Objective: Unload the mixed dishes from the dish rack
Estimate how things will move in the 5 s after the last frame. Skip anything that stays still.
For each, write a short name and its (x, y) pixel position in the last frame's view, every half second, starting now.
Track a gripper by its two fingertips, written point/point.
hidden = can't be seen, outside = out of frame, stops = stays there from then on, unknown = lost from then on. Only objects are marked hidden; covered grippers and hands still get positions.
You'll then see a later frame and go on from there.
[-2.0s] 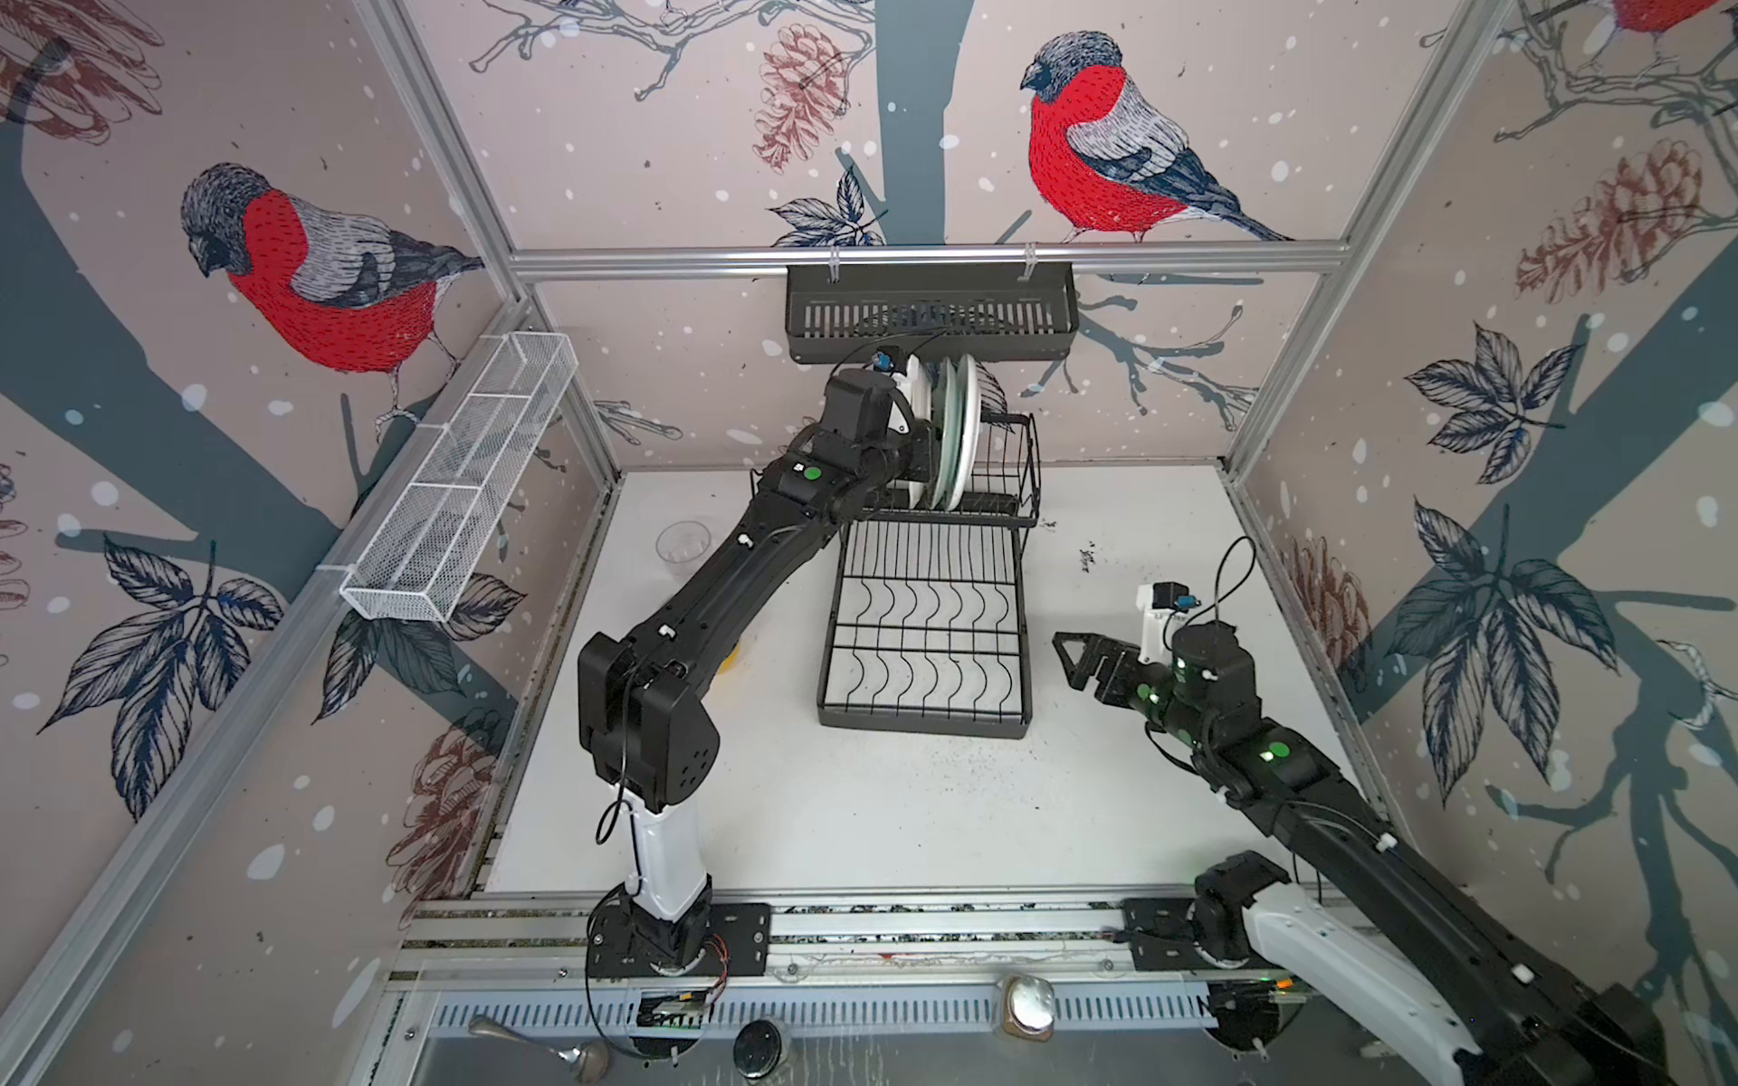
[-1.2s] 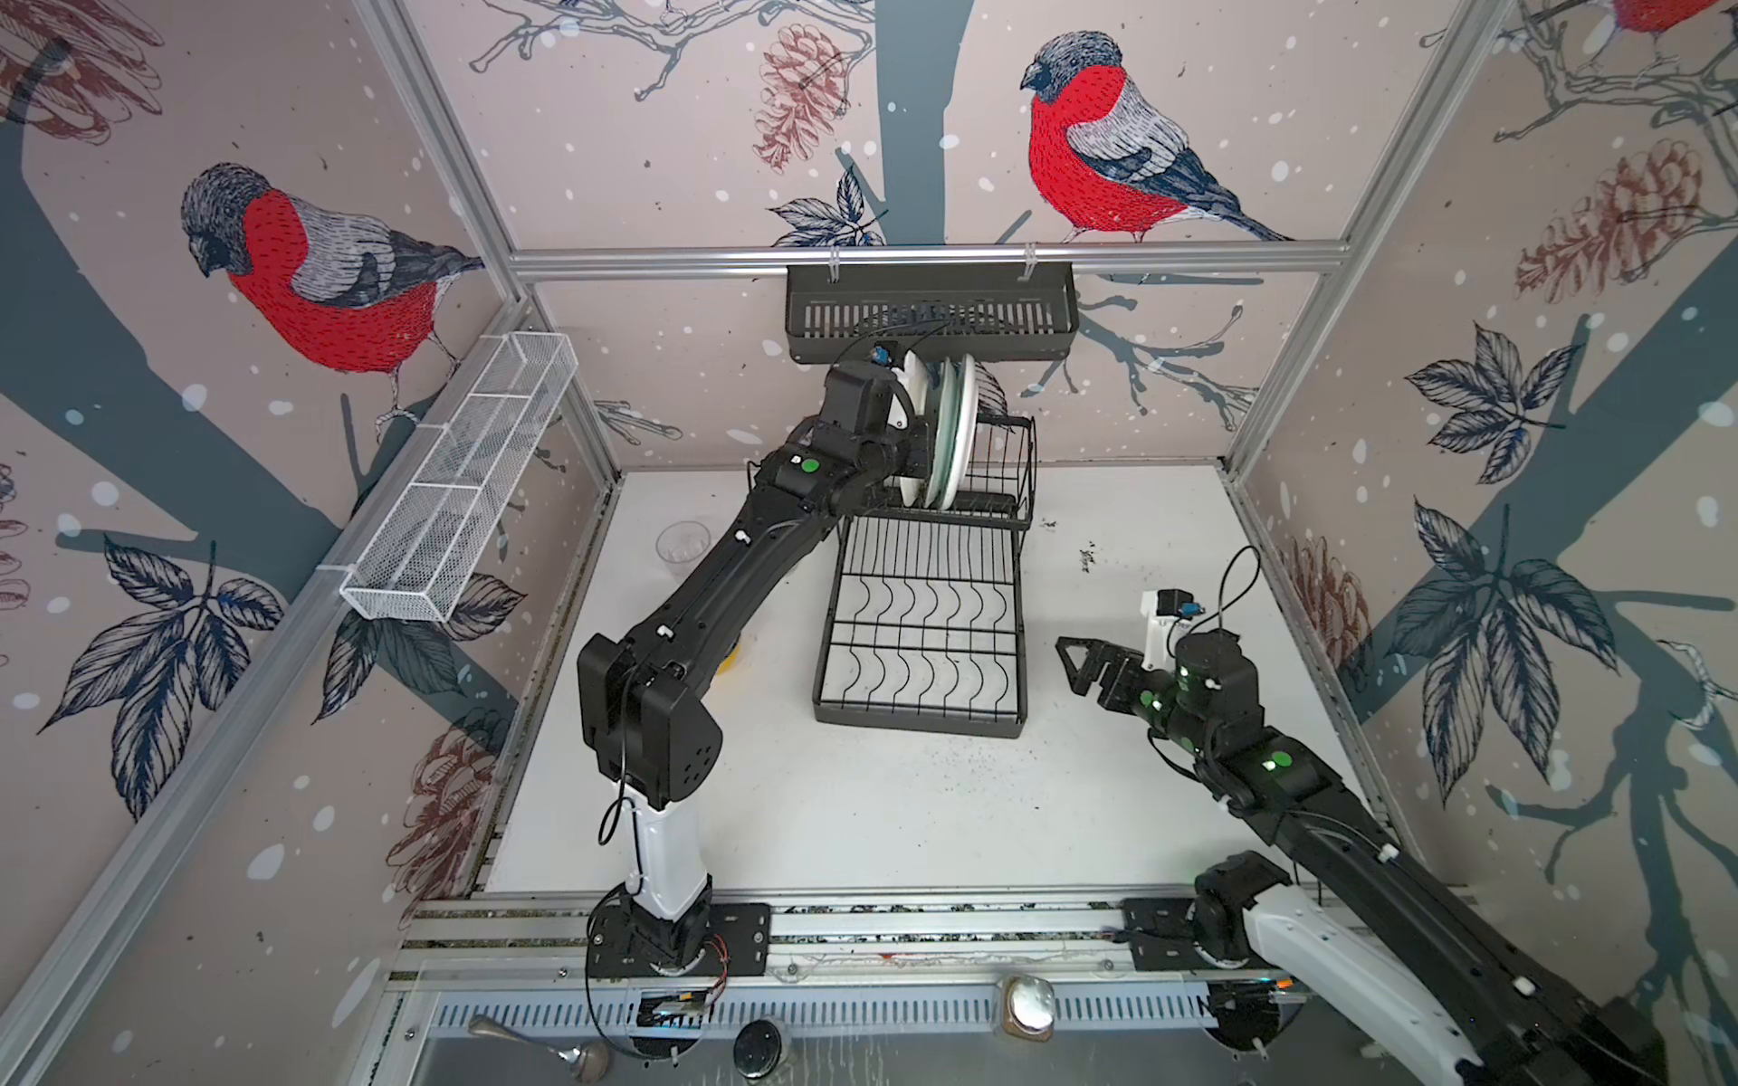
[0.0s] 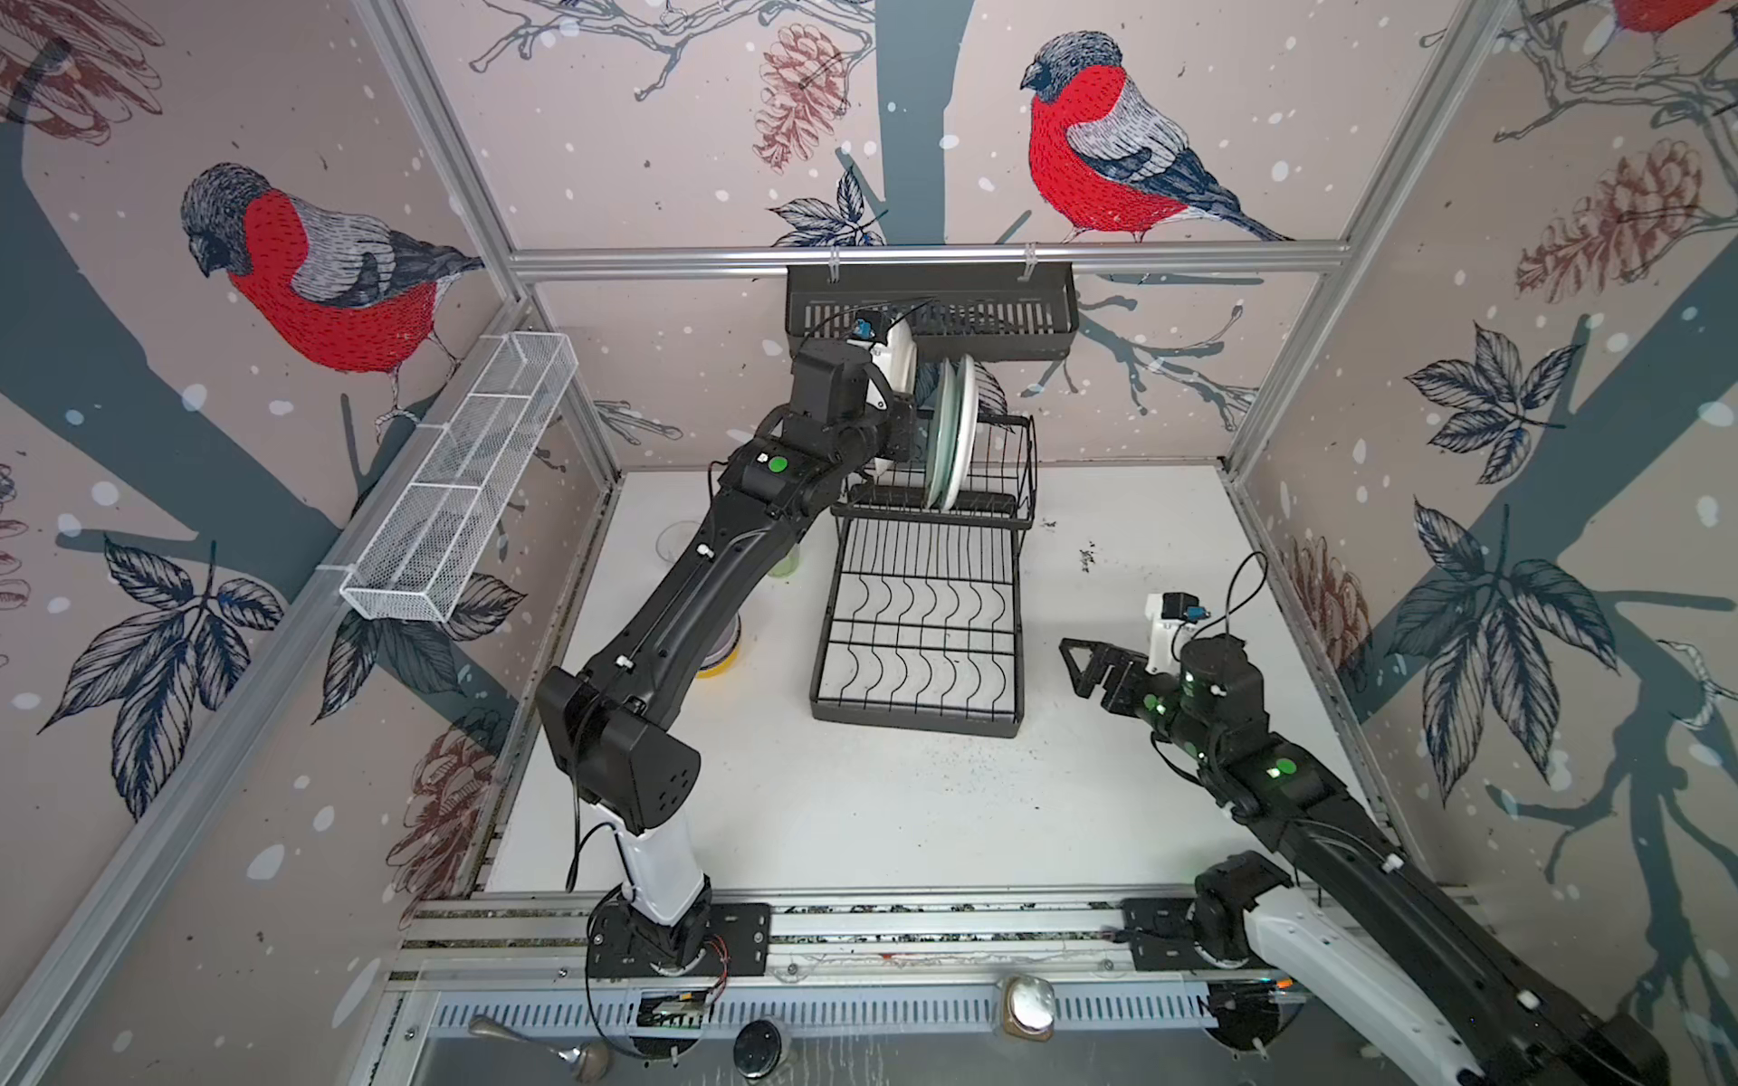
cream floral plate: (896, 394) (867, 400) (837, 452) (831, 516) (908, 580) (961, 614) (991, 623) (1018, 627) (1033, 625) stops
left gripper: (891, 413)/(907, 415) (864, 425)/(880, 428) (831, 484)/(848, 486) (823, 538)/(839, 538) (898, 598)/(912, 600) (948, 633)/(961, 638) (976, 645)/(989, 650) (1006, 646)/(1020, 652) (1020, 648)/(1032, 655) stops
right gripper: (1062, 641)/(1078, 690) (1062, 641)/(1078, 690) (1059, 641)/(1078, 690) (1059, 641)/(1078, 690) (1057, 636)/(1078, 683) (1059, 625)/(1084, 675) (1063, 613)/(1093, 665) (1067, 604)/(1094, 656) stops

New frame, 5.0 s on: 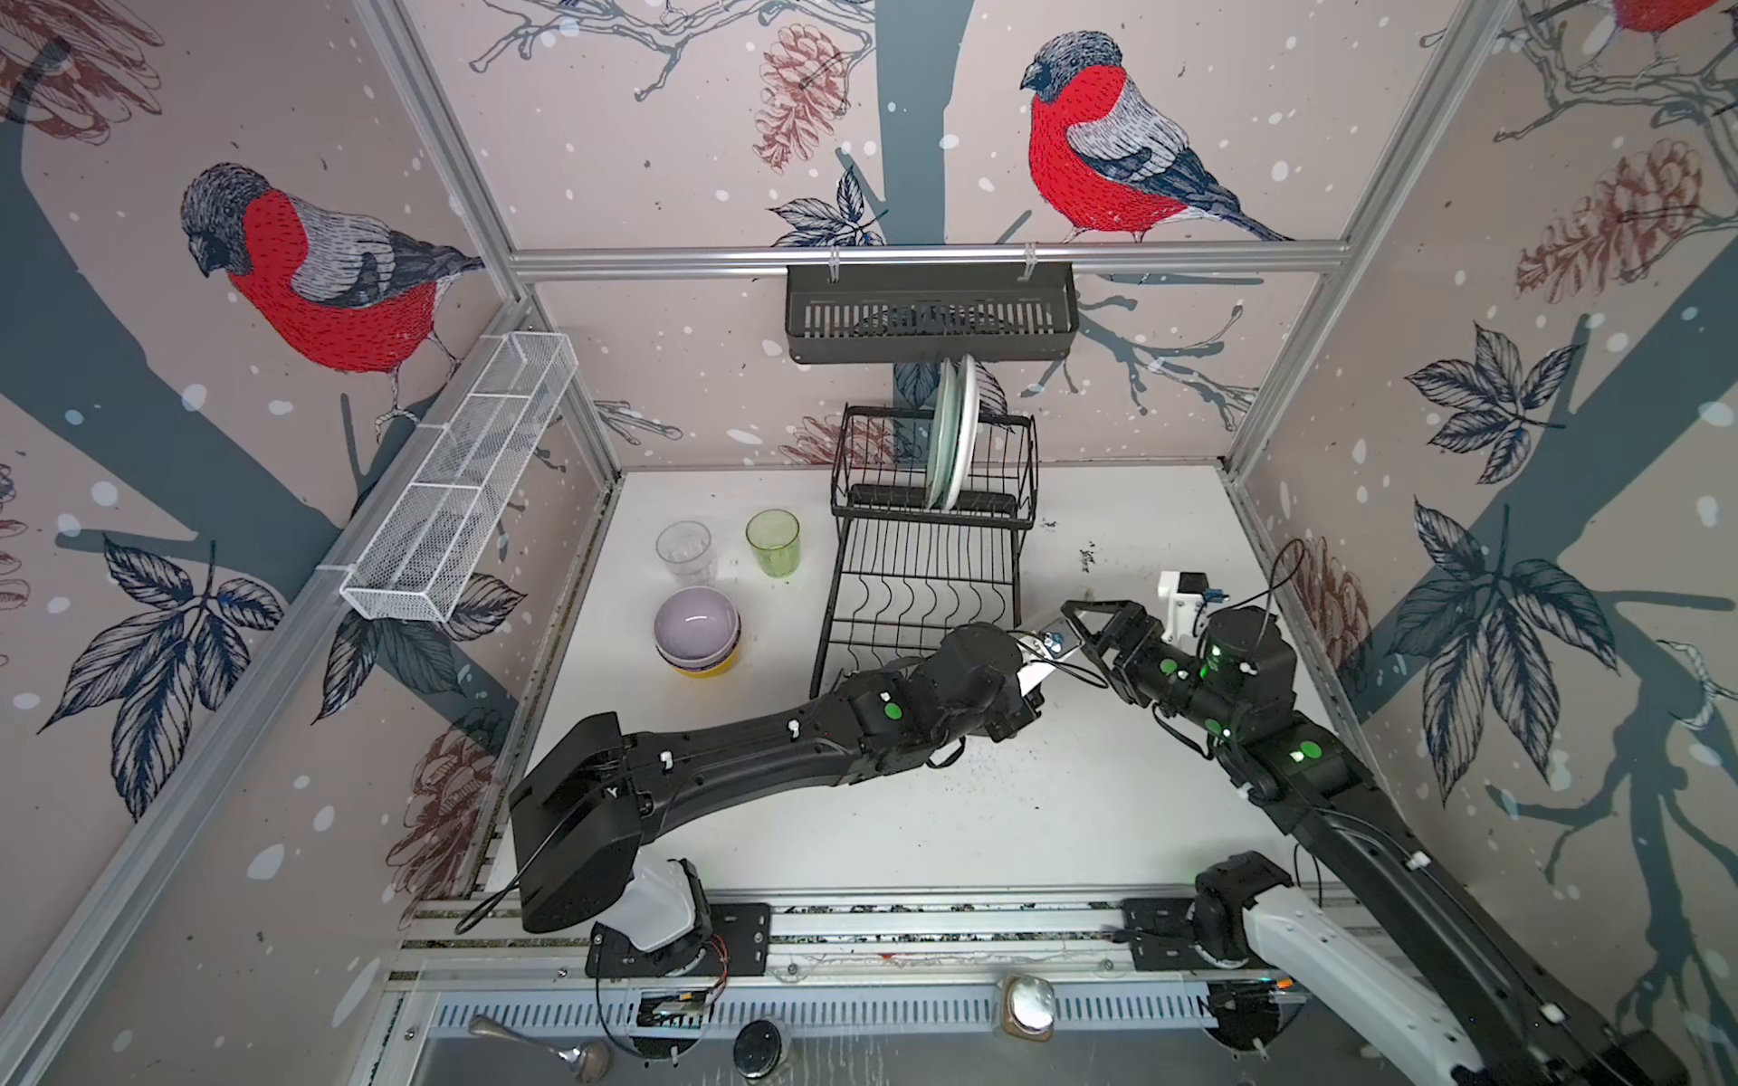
cream floral plate: (1046, 627) (1046, 627) (1037, 628) (1026, 630) (1026, 632) (1037, 628) (1056, 626) (1076, 625) (1102, 629) (1122, 639) (1135, 648)
left gripper: (1029, 654)/(1040, 662) (1027, 654)/(1038, 662) (1023, 656)/(1034, 665) (1019, 659)/(1030, 667) (1021, 662)/(1034, 670) (1041, 652)/(1063, 686) (1034, 639)/(1072, 690) (1019, 627)/(1074, 690) (972, 618)/(1045, 686) (928, 607)/(1006, 666) (900, 586)/(982, 635)
right gripper: (1062, 603)/(1089, 646) (1057, 605)/(1087, 642) (1056, 615)/(1082, 643) (1056, 627)/(1077, 646) (1059, 630)/(1073, 642) (1070, 630)/(1081, 641) (1090, 634)/(1099, 645) (1111, 639)/(1119, 650) (1135, 645)/(1143, 656) (1153, 655)/(1161, 666) (1162, 665)/(1170, 675)

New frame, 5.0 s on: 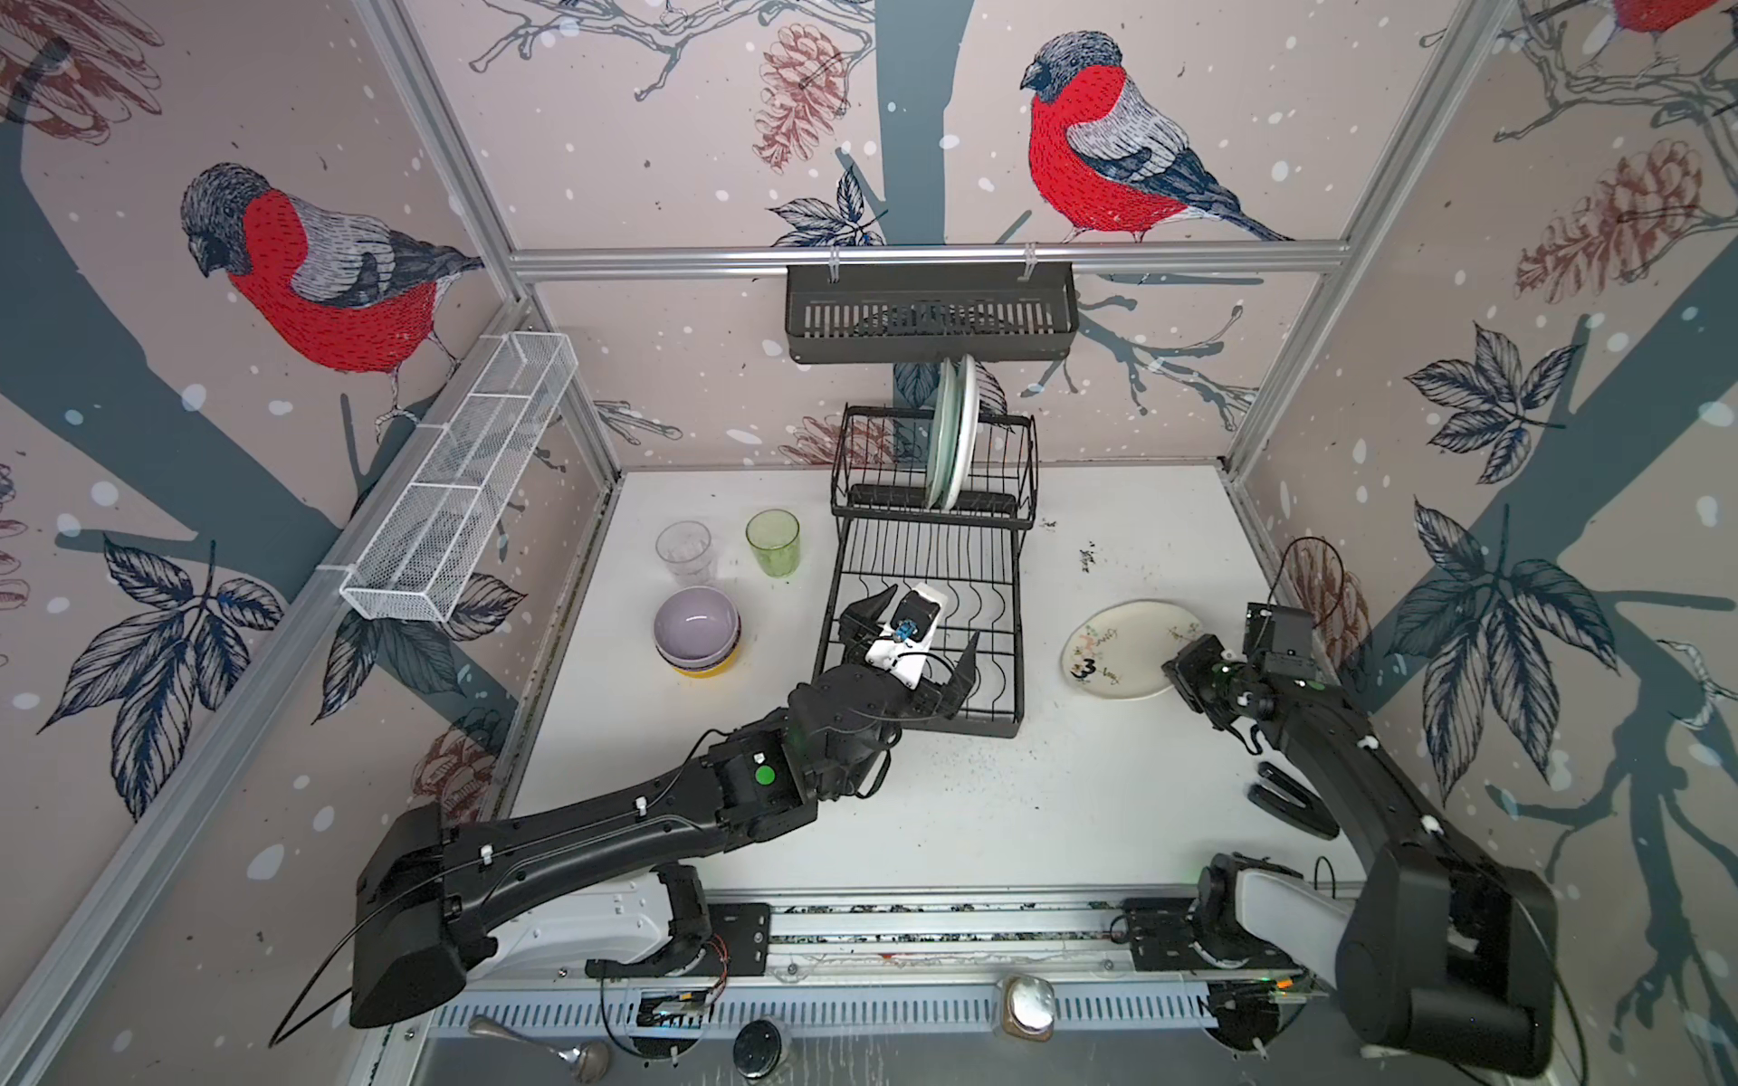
left gripper: (899, 584)/(980, 633) (904, 581)/(983, 630) (902, 597)/(980, 643) (891, 608)/(969, 653) (887, 623)/(969, 664) (893, 629)/(977, 660) (905, 596)/(989, 617) (890, 547)/(963, 555) (880, 500)/(941, 505) (901, 478)/(949, 483) (909, 466)/(951, 471)
right gripper: (1162, 665)/(1170, 676) (1162, 665)/(1170, 676) (1168, 671)/(1176, 684) (1158, 636)/(1186, 678) (1152, 625)/(1181, 667) (1125, 629)/(1148, 665) (1110, 626)/(1131, 669) (1107, 628)/(1129, 680) (1103, 632)/(1127, 693) stops

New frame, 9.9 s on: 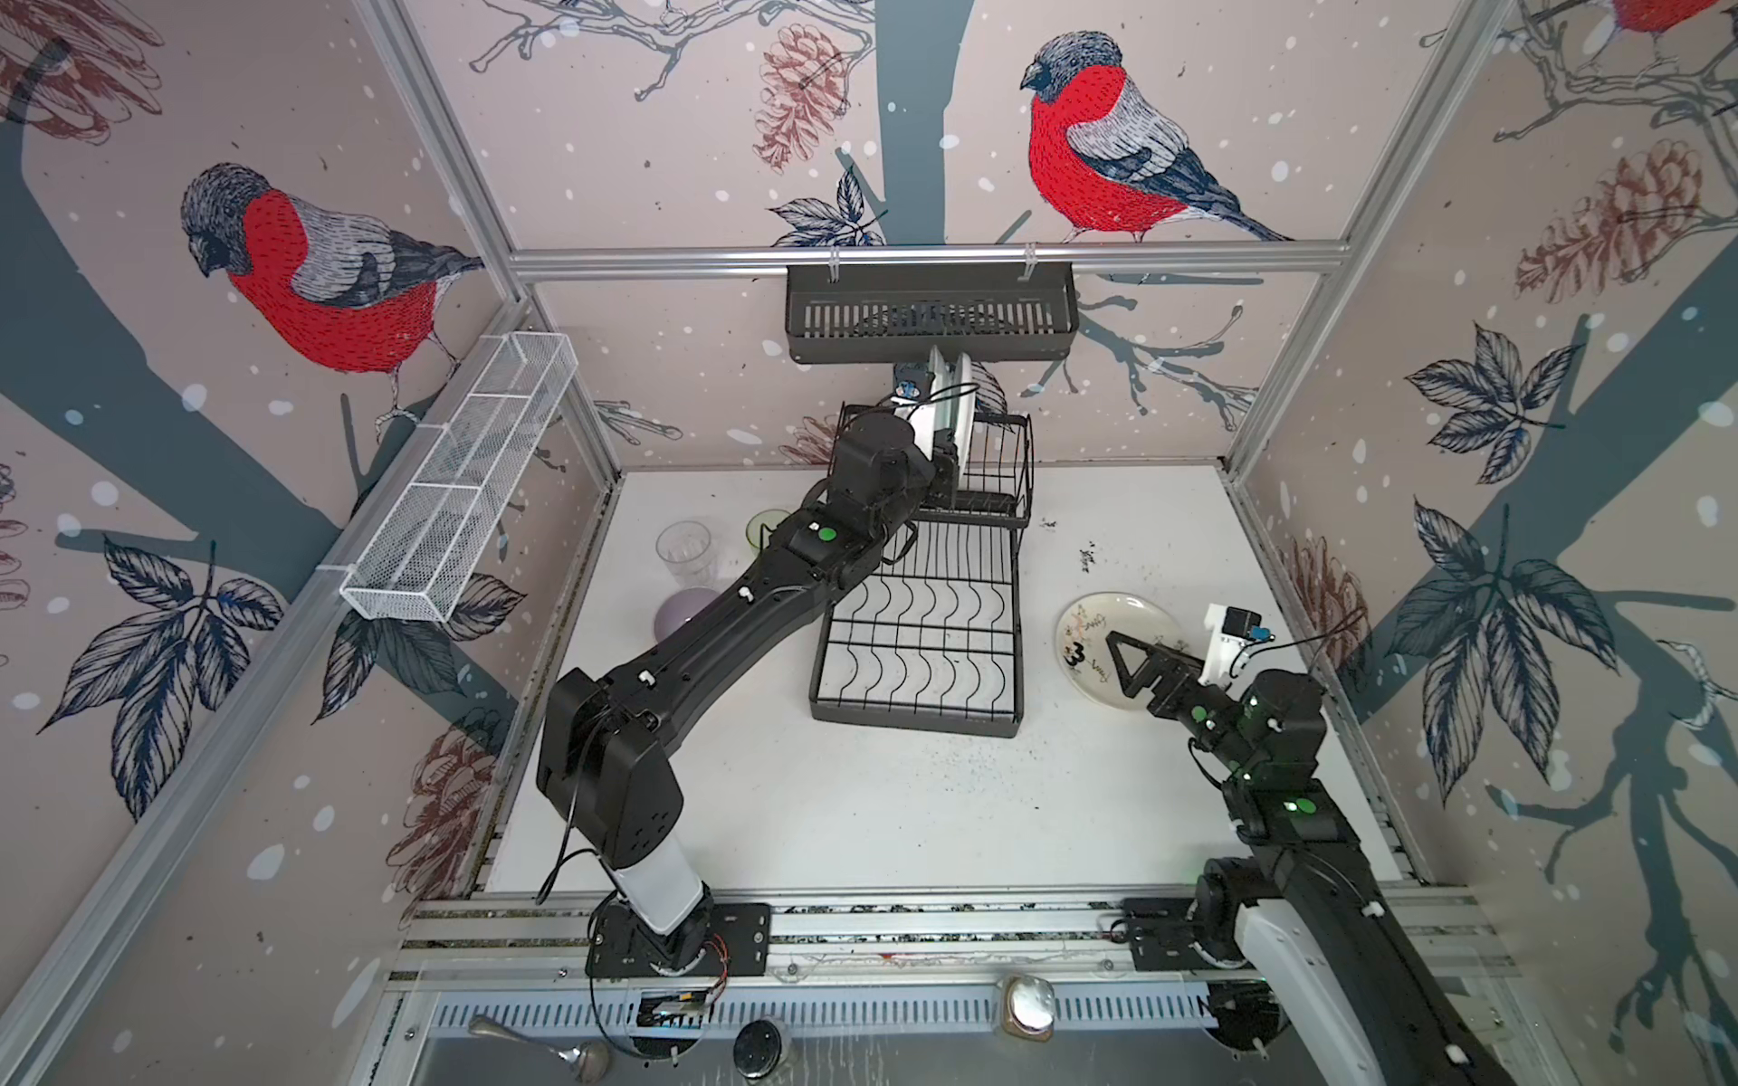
mint green flower plate: (937, 424) (931, 413) (927, 417) (926, 420) (923, 418) (912, 432) (891, 470) (868, 533) (877, 593) (918, 631) (971, 657)
left gripper: (931, 448)/(948, 451) (926, 443)/(942, 445) (922, 443)/(938, 445) (921, 444)/(937, 447) (917, 445)/(934, 448) (907, 462)/(923, 464) (885, 489)/(902, 491) (861, 545)/(878, 548) (869, 603)/(884, 608) (909, 642)/(921, 647) (961, 672)/(972, 678)

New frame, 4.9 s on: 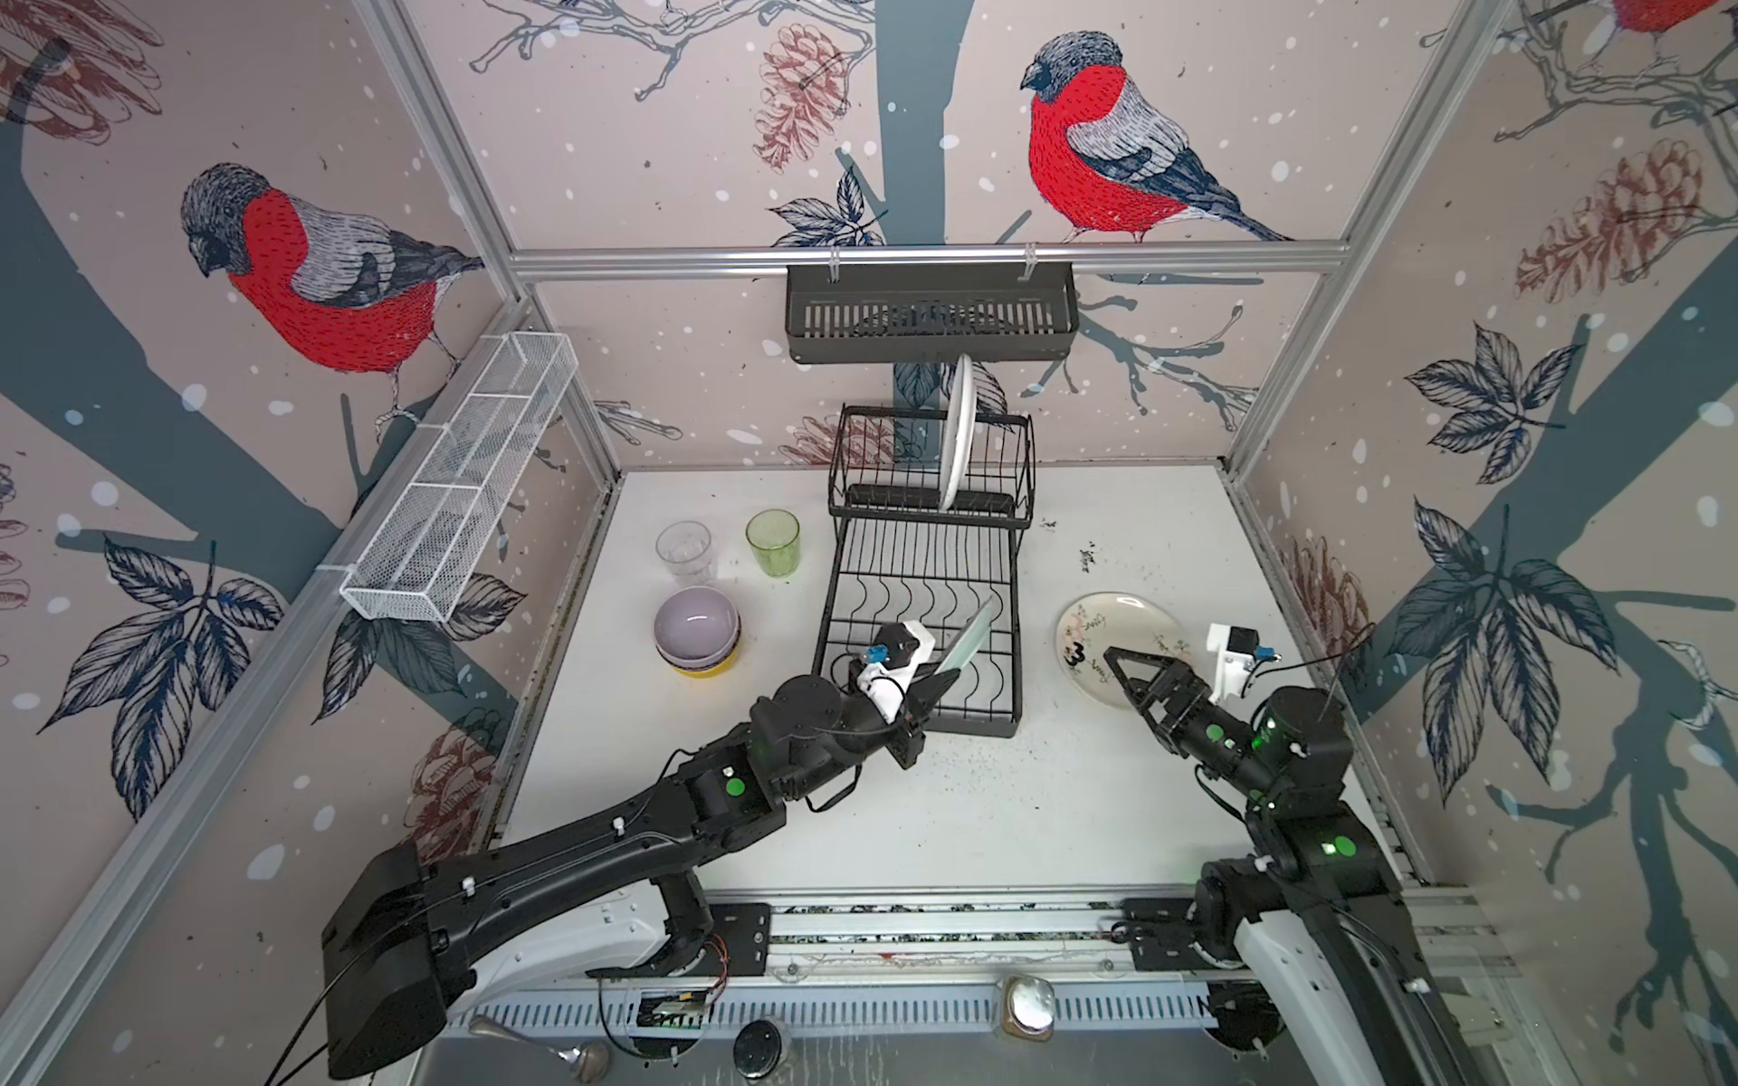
mint green flower plate: (959, 654) (1021, 668) (1038, 667) (1053, 673) (1064, 676) (1069, 675) (1067, 678) (1070, 687) (1078, 685) (1095, 672) (1132, 652)
left gripper: (948, 668)/(959, 673) (1013, 690)/(1026, 698) (1028, 697)/(1039, 705) (1061, 710)/(1072, 720) (1093, 719)/(1102, 731) (1106, 724)/(1112, 738) (1107, 719)/(1117, 746) (1100, 695)/(1127, 757) (1076, 685)/(1118, 757) (1024, 672)/(1083, 746) (942, 666)/(1012, 731)
right gripper: (1105, 649)/(1143, 711) (1111, 638)/(1143, 700) (1111, 636)/(1144, 697) (1106, 645)/(1138, 694) (1103, 650)/(1134, 691) (1101, 655)/(1131, 693) (1103, 670)/(1127, 699) (1105, 681)/(1122, 700) (1112, 683)/(1127, 700) (1129, 672)/(1142, 689) (1167, 654)/(1178, 671)

